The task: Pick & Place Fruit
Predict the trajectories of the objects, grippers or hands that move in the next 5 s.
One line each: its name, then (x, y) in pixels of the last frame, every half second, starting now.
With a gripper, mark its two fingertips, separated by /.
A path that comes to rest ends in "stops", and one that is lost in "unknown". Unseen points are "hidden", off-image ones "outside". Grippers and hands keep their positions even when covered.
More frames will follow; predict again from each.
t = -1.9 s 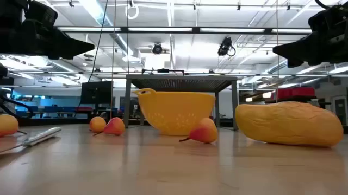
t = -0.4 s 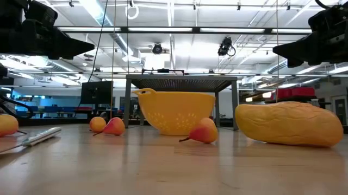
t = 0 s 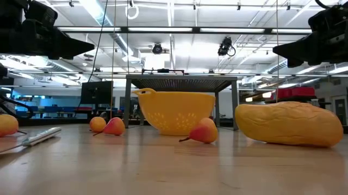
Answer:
robot's left gripper: (94, 48)/(93, 48) (93, 47)/(93, 47) (89, 22)/(88, 21) (92, 0)/outside outside outside stops
robot's right gripper: (274, 51)/(274, 51) (274, 51)/(274, 51) (274, 50)/(274, 51) (274, 50)/(274, 50) (273, 49)/(273, 49) (272, 24)/(272, 24) (262, 2)/(262, 2) outside (234, 21)/(234, 22) (230, 45)/(230, 45) (229, 70)/(229, 71)

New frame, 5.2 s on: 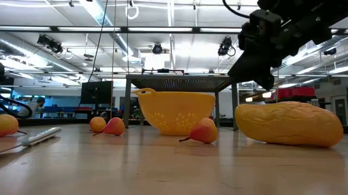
yellow colander: (176, 112) (176, 112) (176, 112) (176, 112) (176, 112) (178, 112) (184, 112) (185, 105) (179, 95) (171, 59) (169, 37)
robot's right gripper: (227, 77)/(229, 84) (219, 87)/(228, 102) (206, 96)/(216, 110) (199, 96)/(208, 111) (201, 98)/(206, 107) (202, 100)/(204, 104) (202, 101)/(203, 103) (197, 90)/(197, 91) (194, 83)/(194, 84) (188, 61)/(188, 61) (186, 34)/(186, 35)

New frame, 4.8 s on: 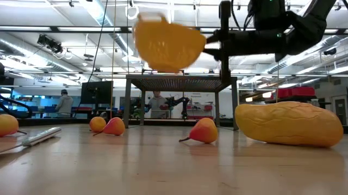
yellow colander: (169, 45) (170, 25) (176, 38) (180, 46) (179, 46) (184, 62) (183, 66) stops
robot's right gripper: (187, 48)/(187, 48) (188, 32)/(188, 33) (195, 43)/(195, 43) (200, 44)/(200, 44) (198, 44)/(198, 44) (204, 57)/(204, 57) (202, 62)/(203, 63) (202, 62)/(203, 63) (202, 63)/(203, 65) (202, 62)/(204, 67) (203, 56)/(206, 64)

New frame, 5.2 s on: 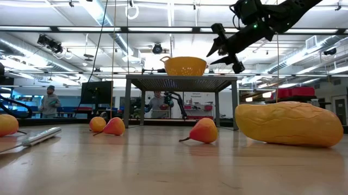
robot's left gripper: outside outside outside outside (124, 0)/outside (123, 25)/(110, 12) (119, 55)/(102, 47) (115, 82)/(96, 78) (112, 98)/(90, 98) (111, 97)/(87, 97) (105, 117)/(79, 119)
robot's right gripper: (207, 57)/(211, 64) (209, 35)/(213, 43) (205, 8)/(207, 17) outside/(207, 1) outside/(207, 3) outside/(208, 8) outside/(208, 8) (208, 3)/(209, 11) stops

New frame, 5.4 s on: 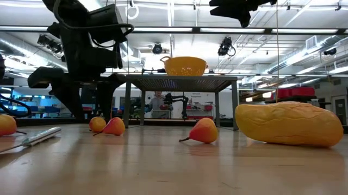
red and yellow pear: (97, 125) (97, 125) (97, 125) (97, 125) (97, 125) (97, 125) (98, 125) (98, 125) (96, 123) (102, 105) (116, 76)
robot's left gripper: (107, 118)/(83, 122) (111, 118)/(86, 123) (110, 120)/(83, 125) (109, 121)/(82, 126) (108, 122)/(81, 127) (108, 122)/(82, 126) (115, 123)/(92, 128) (108, 125)/(92, 129) (104, 126)/(90, 129) (110, 110)/(97, 111) (125, 83)/(113, 84)

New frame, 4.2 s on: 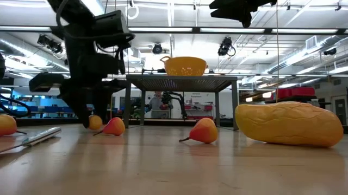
red and yellow pear: (95, 122) (108, 93) (121, 64) (125, 45) (144, 33) (156, 21) (160, 19) (167, 33) (173, 47) (176, 51) hidden
robot's left gripper: (102, 123)/(88, 125) (119, 101)/(106, 102) (129, 66)/(118, 66) (129, 44)/(120, 44) (148, 32)/(146, 31) (159, 21)/(160, 19) (163, 20)/(165, 18) (174, 43)/(176, 41) (175, 44)/(177, 43) (177, 50)/(179, 49) (175, 46)/(180, 44)
robot's right gripper: (208, 8)/(210, 15) (208, 8)/(210, 15) (207, 5)/(209, 12) (207, 2)/(209, 10) (207, 1)/(209, 8) (207, 1)/(209, 8) (207, 3)/(210, 11) stops

